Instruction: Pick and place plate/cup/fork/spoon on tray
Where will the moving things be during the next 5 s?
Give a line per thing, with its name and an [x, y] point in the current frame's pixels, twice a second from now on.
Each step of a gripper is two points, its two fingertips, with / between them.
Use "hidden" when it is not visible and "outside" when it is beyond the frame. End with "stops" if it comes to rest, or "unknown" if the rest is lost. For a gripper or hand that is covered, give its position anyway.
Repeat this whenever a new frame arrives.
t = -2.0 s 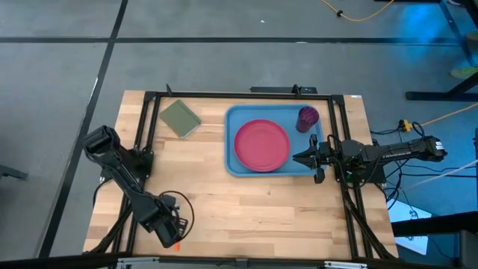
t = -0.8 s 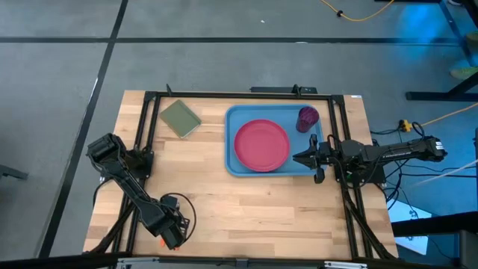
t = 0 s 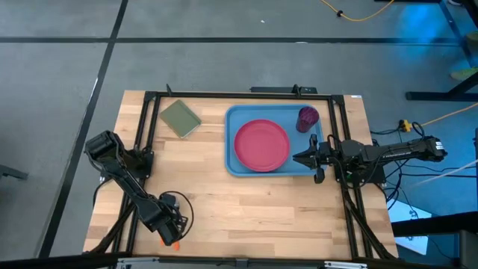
orange-handled spoon: [165, 223] [165, 224] [166, 221] [184, 211] [226, 203] [251, 199] [257, 200] stops
robot's left gripper: [162, 220]/[169, 222] [165, 219]/[167, 220] [163, 216]/[163, 216] [185, 207]/[185, 207] [227, 202]/[227, 202] [254, 198]/[254, 198] [259, 201]/[259, 202] [261, 198]/[264, 200] [244, 194]/[247, 197] [207, 211]/[207, 212] [174, 228]/[174, 228]

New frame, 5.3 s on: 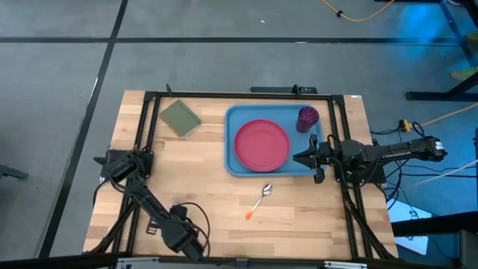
orange-handled fork: [176, 224] [178, 223] [196, 205] hidden hidden [214, 192] [214, 192] [214, 192] [231, 199] [247, 205] [254, 206]
robot's left gripper: [169, 229]/[169, 229] [178, 223]/[178, 223] [195, 204]/[195, 204] [202, 198]/[202, 198] [202, 185]/[202, 185] [207, 180]/[207, 180] [208, 181]/[208, 181] [209, 184]/[209, 184] [222, 188]/[222, 188] [246, 193]/[246, 193] [258, 195]/[258, 195]

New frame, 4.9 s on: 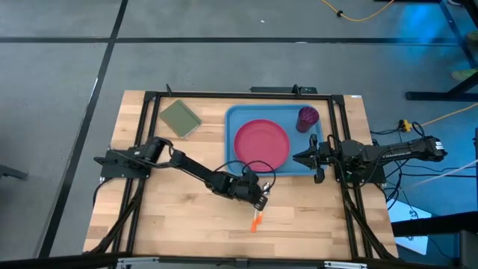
robot's left gripper: [257, 195]/[257, 195] [260, 194]/[260, 194] [258, 187]/[258, 187] [219, 177]/[219, 177] [198, 171]/[198, 171] [191, 171]/[191, 171] [189, 156]/[189, 156] [191, 150]/[191, 150] stops

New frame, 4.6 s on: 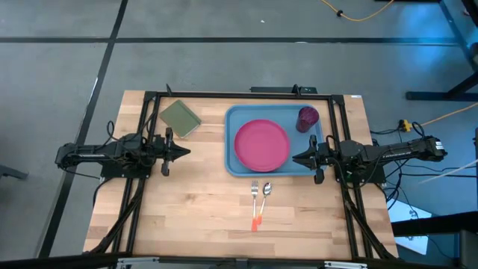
robot's right gripper: [293, 160]/[292, 158] [294, 160]/[293, 158] [297, 158]/[297, 155] [283, 174]/[282, 171] [273, 173]/[273, 171] [270, 177]/[270, 175] [269, 173]/[269, 171] [265, 163]/[265, 161] [254, 163]/[254, 161] [261, 181]/[263, 179] [251, 201]/[253, 201]

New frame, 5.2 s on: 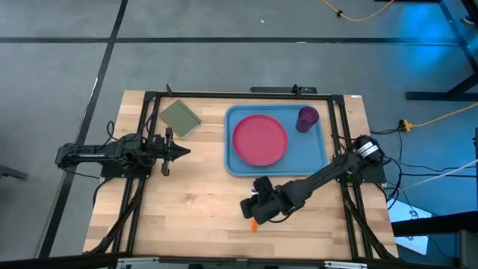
robot's right gripper: [251, 201]/[252, 200] [245, 208]/[247, 207] [245, 207]/[246, 206] [253, 209]/[256, 208] [260, 214]/[266, 214] [261, 204]/[267, 205] [261, 203]/[267, 204] [262, 202]/[265, 202] [267, 202]/[268, 202] [283, 196]/[283, 196] [298, 175]/[298, 175]

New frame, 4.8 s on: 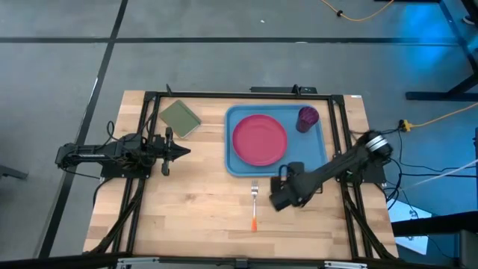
robot's right gripper: [293, 184]/[293, 184] [304, 160]/[304, 160] [312, 150]/[312, 150] [314, 149]/[314, 149] [312, 148]/[313, 148] [307, 147]/[309, 147] [310, 157]/[311, 157] [316, 161]/[317, 161] [316, 164]/[316, 164] [313, 164]/[314, 164] [312, 162]/[312, 162]

